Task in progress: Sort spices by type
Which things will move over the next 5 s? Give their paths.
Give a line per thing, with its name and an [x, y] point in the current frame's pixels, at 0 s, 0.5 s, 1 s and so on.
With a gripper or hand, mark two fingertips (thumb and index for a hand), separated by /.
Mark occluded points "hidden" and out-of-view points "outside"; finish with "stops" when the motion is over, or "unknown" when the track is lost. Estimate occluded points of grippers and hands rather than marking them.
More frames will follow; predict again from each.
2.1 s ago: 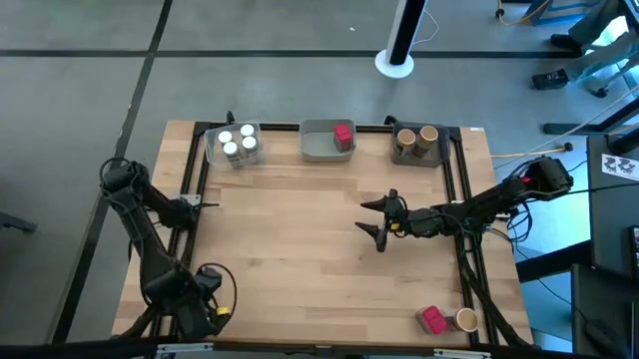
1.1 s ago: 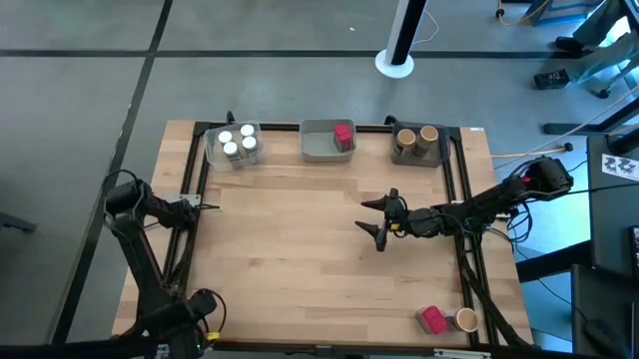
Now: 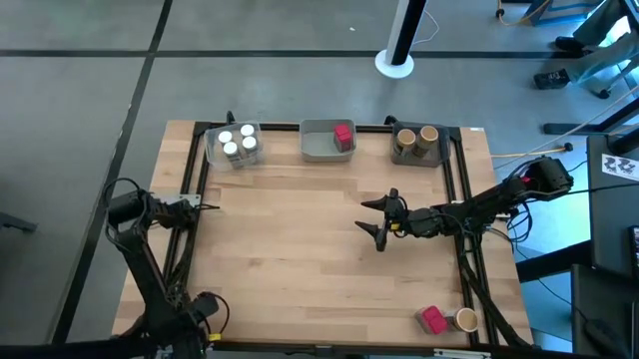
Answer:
red-capped spice container: hidden hidden hidden hidden [299, 188] [316, 149] [323, 138] [324, 140] stops
human hand: outside outside outside outside outside outside [281, 357]/[278, 341] [284, 354]/[282, 335] [288, 352]/[286, 329] [290, 351]/[287, 324] [293, 357]/[289, 332]
robot's left gripper: [186, 310]/[194, 330] [200, 296]/[208, 316] [237, 263]/[244, 283] [269, 225]/[275, 244] [291, 181]/[298, 199] [307, 141]/[315, 158] [317, 125]/[325, 141] [315, 126]/[322, 141] [320, 132]/[326, 147] stops

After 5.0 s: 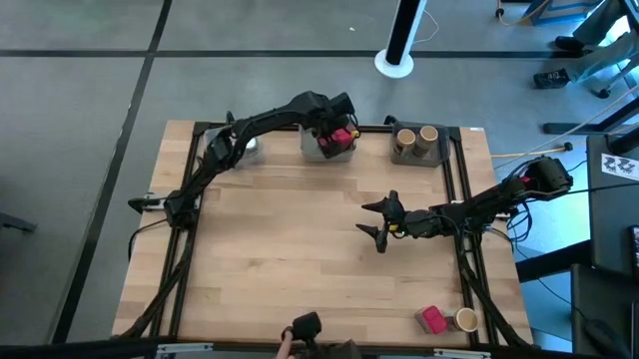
robot's left gripper: [322, 129]/[330, 147] [326, 128]/[333, 150] [314, 162]/[317, 188] [291, 188]/[294, 214] [287, 193]/[289, 220] [281, 194]/[283, 220] stops
robot's right gripper: [356, 224]/[362, 207] [356, 224]/[362, 208] [357, 233]/[361, 217] [352, 235]/[356, 218] [342, 226]/[347, 207] [334, 220]/[337, 202] [345, 233]/[350, 211] [368, 259]/[374, 242] [387, 286]/[402, 274] [411, 312]/[427, 299] [421, 322]/[438, 310]

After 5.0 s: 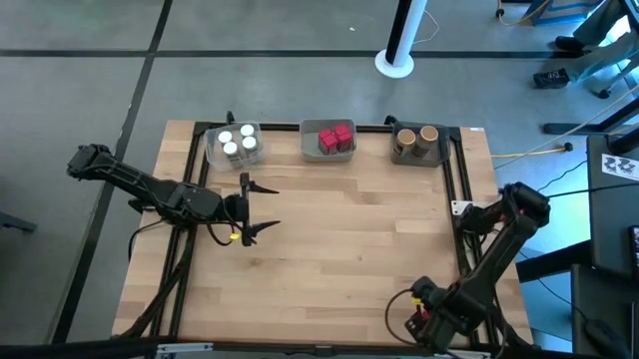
robot's right gripper: [421, 322]/[438, 310] [424, 324]/[440, 311] [420, 324]/[437, 311] [428, 325]/[445, 312] [426, 326]/[443, 312] [427, 323]/[444, 310] [429, 323]/[445, 309] [429, 318]/[447, 306] [427, 320]/[443, 308] [418, 312]/[429, 301] [378, 275]/[387, 263]

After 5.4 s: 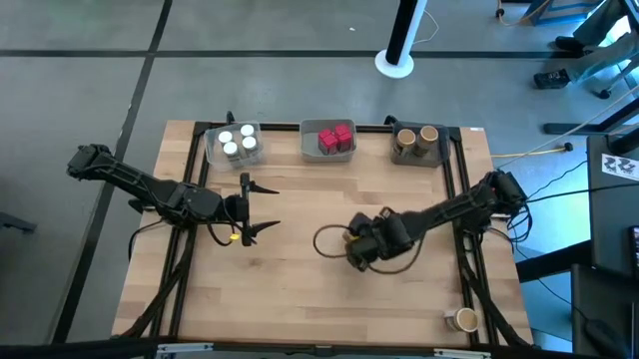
red-capped spice container: hidden hidden [318, 156] [314, 135] [307, 114] [312, 122] [316, 132] [316, 137] [316, 142] stops
robot's right gripper: [360, 244]/[369, 232] [345, 210]/[355, 199] [327, 173]/[337, 163] [320, 143]/[330, 134] [313, 118]/[325, 111] [316, 124]/[327, 118] [318, 139]/[329, 133] [316, 147]/[326, 141] [313, 149]/[326, 141] [313, 149]/[326, 140] [324, 183]/[335, 169]

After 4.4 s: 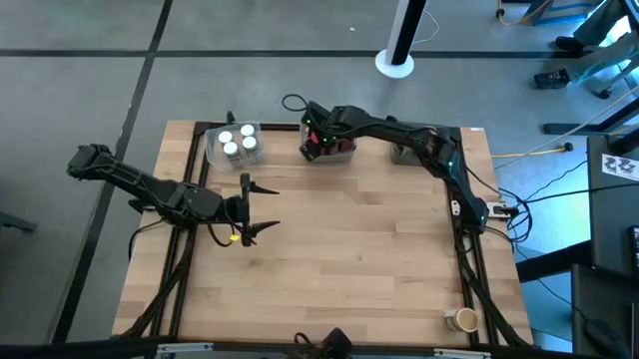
robot's right gripper: [312, 149]/[325, 140] [321, 173]/[332, 160] [339, 224]/[347, 206] [358, 269]/[368, 251] [374, 300]/[386, 281] [400, 329]/[413, 311] [442, 346]/[457, 330] [442, 344]/[454, 326] [450, 341]/[460, 315] [453, 338]/[460, 311] [464, 335]/[471, 308]

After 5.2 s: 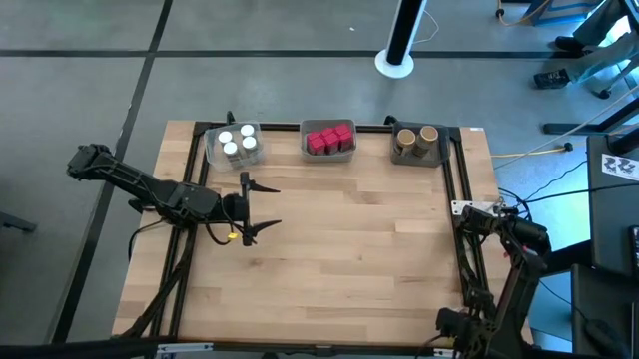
robot's right gripper: [465, 331]/[472, 305] [457, 338]/[464, 313] [455, 347]/[463, 322] [454, 343]/[463, 323] [444, 335]/[454, 316] [417, 317]/[429, 299] [395, 302]/[409, 285] [390, 300]/[403, 284] [379, 304]/[392, 288] [379, 304]/[391, 290] [378, 291]/[391, 276]

